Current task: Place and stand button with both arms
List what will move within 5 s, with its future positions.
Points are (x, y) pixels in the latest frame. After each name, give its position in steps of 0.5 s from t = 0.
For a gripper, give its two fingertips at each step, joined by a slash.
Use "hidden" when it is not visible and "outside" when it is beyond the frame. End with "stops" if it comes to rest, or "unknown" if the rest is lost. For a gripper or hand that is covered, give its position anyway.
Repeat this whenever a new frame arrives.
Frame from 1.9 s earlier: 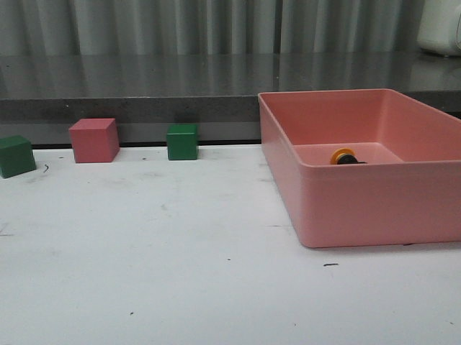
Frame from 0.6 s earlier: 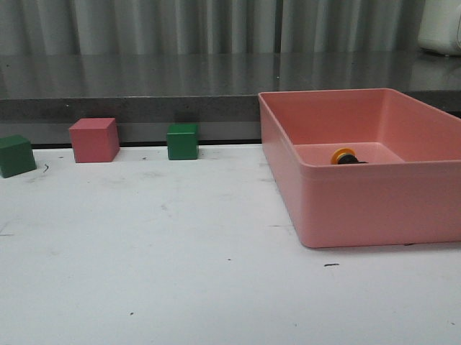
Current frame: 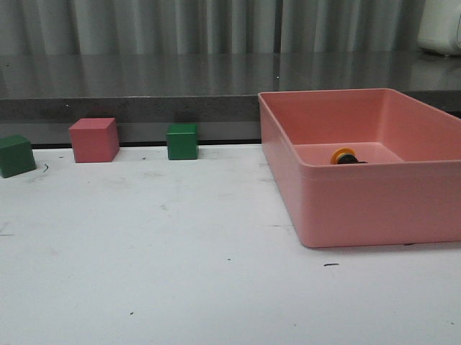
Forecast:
yellow push button switch: (353, 167) (353, 167) (353, 167) (353, 167) (353, 167) (353, 167) (353, 167) (361, 152) (340, 121) (265, 91) (208, 115)
robot's right gripper: outside outside outside outside (372, 85)/(418, 79) (349, 136)/(389, 133) (331, 170)/(368, 169) (338, 176)/(363, 175) (337, 120)/(364, 119) (217, 101)/(249, 104) (178, 101)/(210, 109)

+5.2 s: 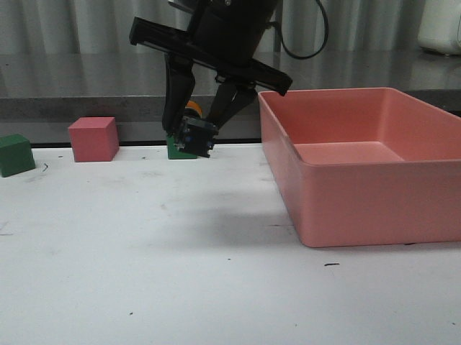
yellow push button switch: (194, 131) (167, 184) (151, 210) (126, 218) (124, 222) stops
robot's left gripper: outside outside outside outside outside outside outside outside outside outside outside/(49, 87)
robot's right gripper: (170, 130)/(202, 139) (137, 187)/(170, 192) (125, 210)/(160, 211) (108, 222)/(141, 224) (97, 202)/(149, 206) (193, 106)/(242, 93) (367, 58)/(422, 49) outside outside stops

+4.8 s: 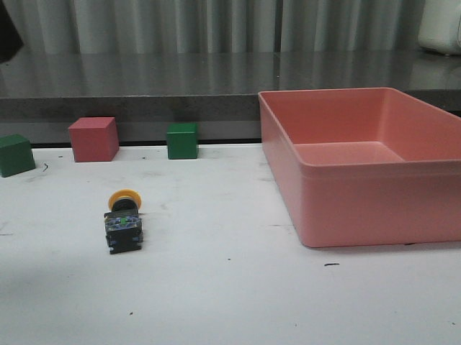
yellow push button switch: (124, 223) (124, 223) (124, 223) (124, 223) (124, 223) (125, 223) (123, 215) (97, 139) (71, 102) (58, 142) (62, 171)
robot's left gripper: outside/(2, 59) (36, 126)/(89, 127) (68, 186)/(124, 183) (108, 202)/(158, 193) (109, 221)/(158, 214) (115, 226)/(145, 221) (115, 219)/(144, 216) (101, 122)/(128, 120) (71, 100)/(99, 98) (55, 118)/(82, 117) (60, 154)/(86, 156)

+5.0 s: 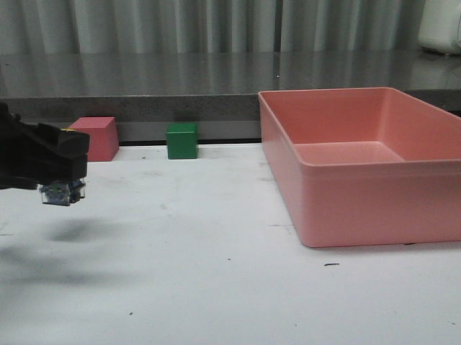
yellow push button switch: (63, 170) (53, 201) (49, 207) stops
robot's left gripper: (62, 151)/(89, 153) (58, 187)/(85, 191) (57, 189)/(90, 194) (45, 182)/(87, 187) (10, 88)/(58, 90) outside/(34, 85) outside outside outside outside outside

